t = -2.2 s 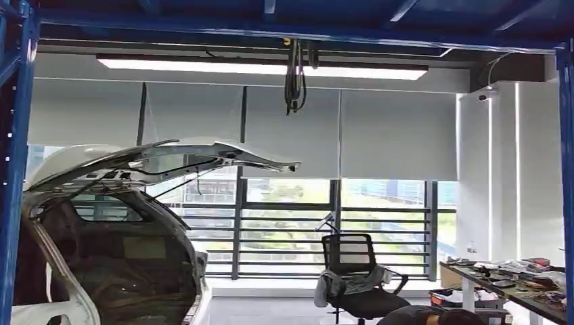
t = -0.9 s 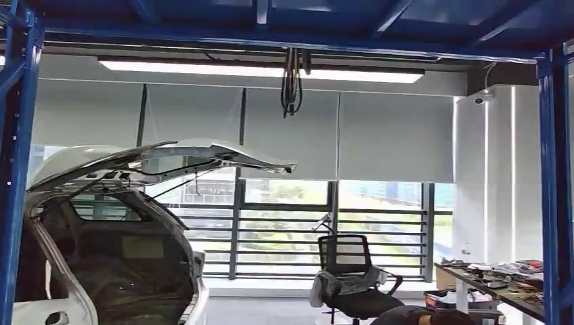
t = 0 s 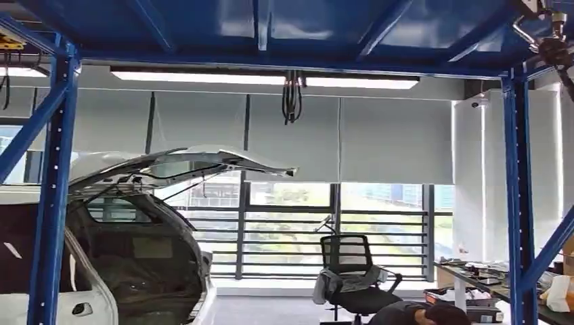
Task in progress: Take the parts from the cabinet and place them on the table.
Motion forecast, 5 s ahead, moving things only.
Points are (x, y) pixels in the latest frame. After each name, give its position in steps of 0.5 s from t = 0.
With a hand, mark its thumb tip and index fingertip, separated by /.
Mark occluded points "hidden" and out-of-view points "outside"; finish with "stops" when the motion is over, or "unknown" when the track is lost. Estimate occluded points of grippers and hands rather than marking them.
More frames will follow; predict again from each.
human hand on the left: outside outside outside outside outside outside outside outside outside (146, 200)/(133, 193) (215, 198)/(202, 192)
human hand on the right: outside outside outside outside outside outside (85, 298)/(79, 309) (147, 296)/(142, 306) (225, 293)/(220, 303) (297, 290)/(293, 299) (364, 294)/(361, 303)

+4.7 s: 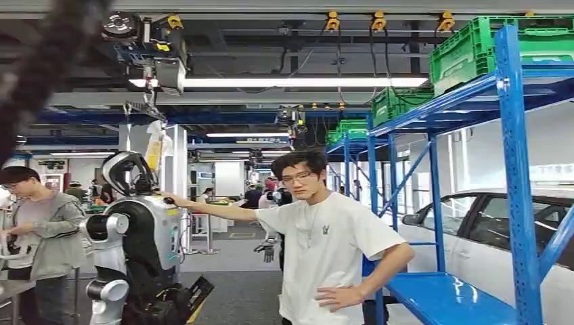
human hand on the left: (168, 200)/(155, 194) (246, 197)/(233, 190) (317, 201)/(304, 195) (388, 202)/(375, 195) (463, 201)/(449, 194) outside outside outside outside outside outside
human hand on the right: (317, 289)/(315, 298) (396, 298)/(391, 306) (481, 308)/(476, 317) outside outside outside outside outside outside outside outside

